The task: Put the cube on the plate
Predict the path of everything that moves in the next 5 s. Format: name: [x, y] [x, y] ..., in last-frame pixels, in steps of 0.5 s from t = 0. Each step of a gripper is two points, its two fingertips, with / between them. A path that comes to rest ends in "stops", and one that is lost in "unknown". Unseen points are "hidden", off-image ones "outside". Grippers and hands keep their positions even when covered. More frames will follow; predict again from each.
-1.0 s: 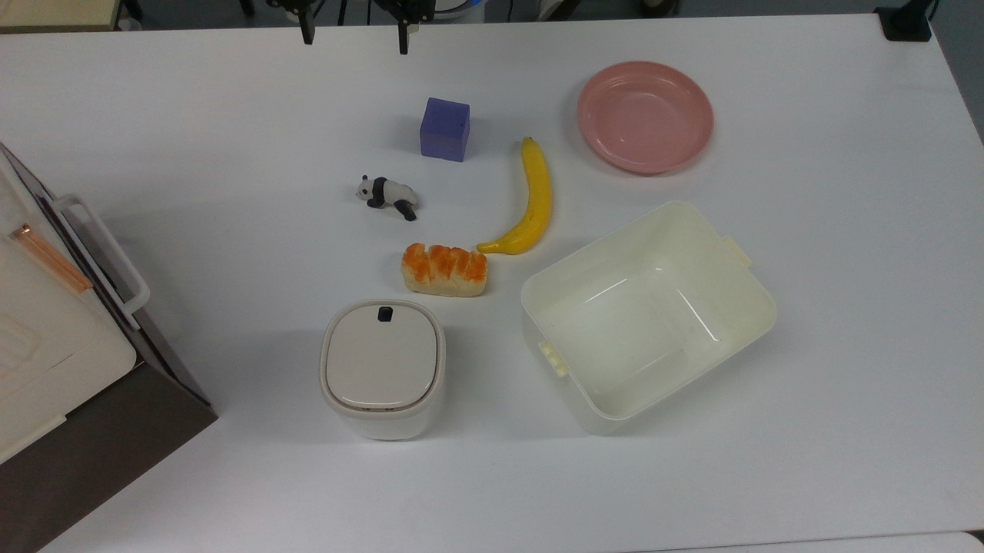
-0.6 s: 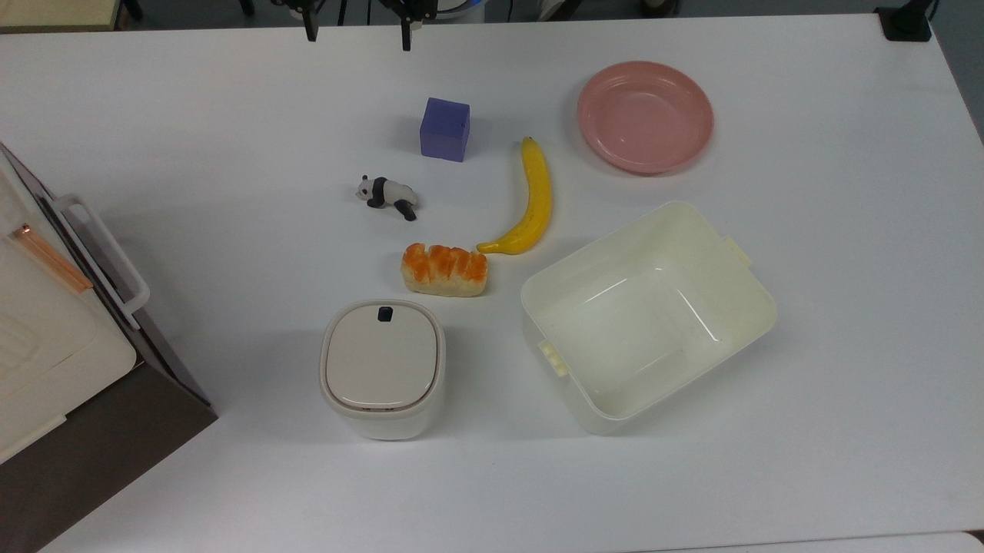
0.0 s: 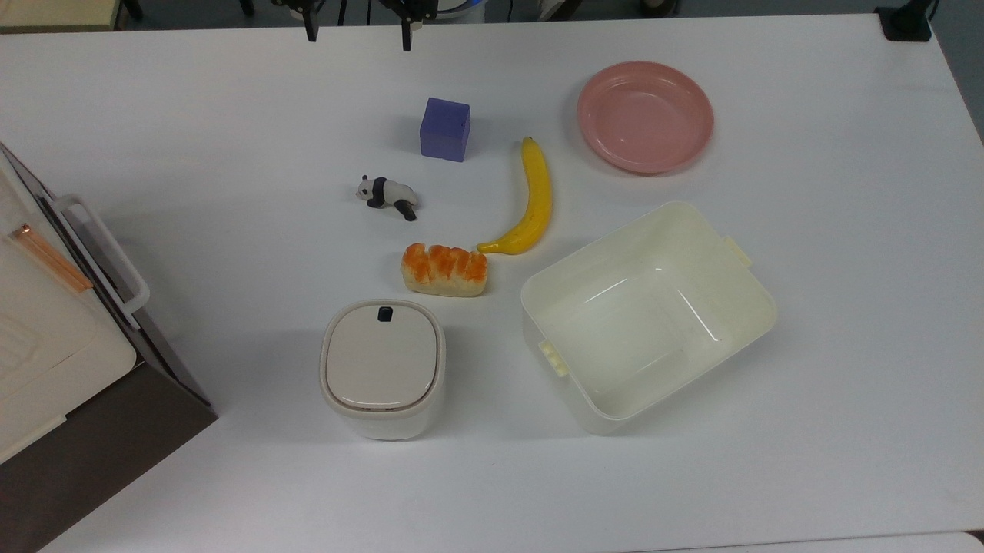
purple cube: [444, 129] [444, 129] [444, 129] [444, 129] [444, 129] [444, 129] [444, 129] [444, 129] [444, 129] [444, 128] [491, 95]
gripper: [321, 38]/[403, 44] [321, 39]/[403, 45] [321, 41]/[404, 44] [332, 46]/[414, 47] [359, 68]/[439, 66] [378, 100]/[455, 93] [379, 132]/[452, 121] [388, 136]/[454, 131] [424, 119]/[483, 121] [435, 116]/[471, 118] [469, 80]/[501, 79]

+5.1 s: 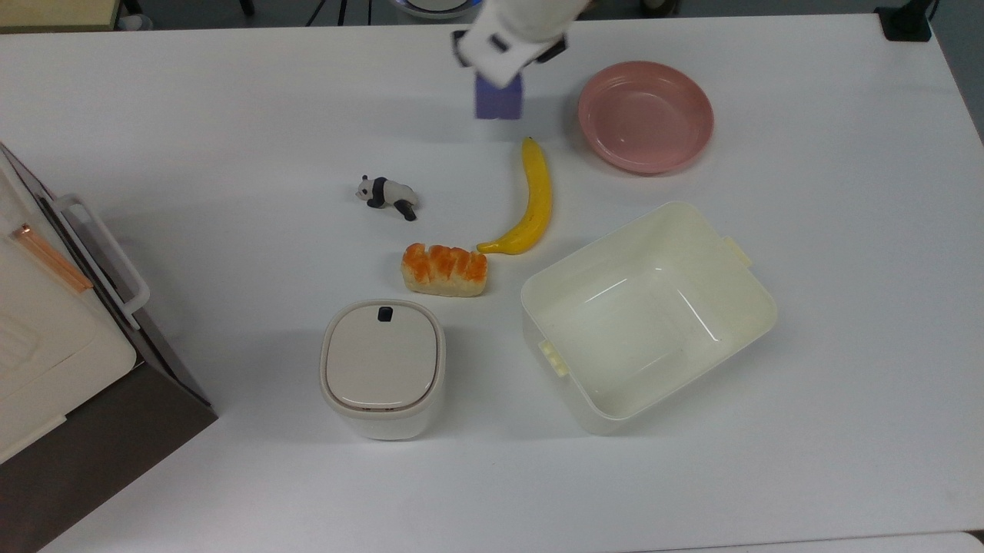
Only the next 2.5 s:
purple cube: [498, 91] [606, 69] [657, 89] [640, 109] stops
gripper: [482, 74]/[514, 72] [592, 43]/[619, 34] [642, 83]/[666, 70] [623, 84]/[670, 64] [556, 87]/[623, 77] [383, 51]/[466, 58]

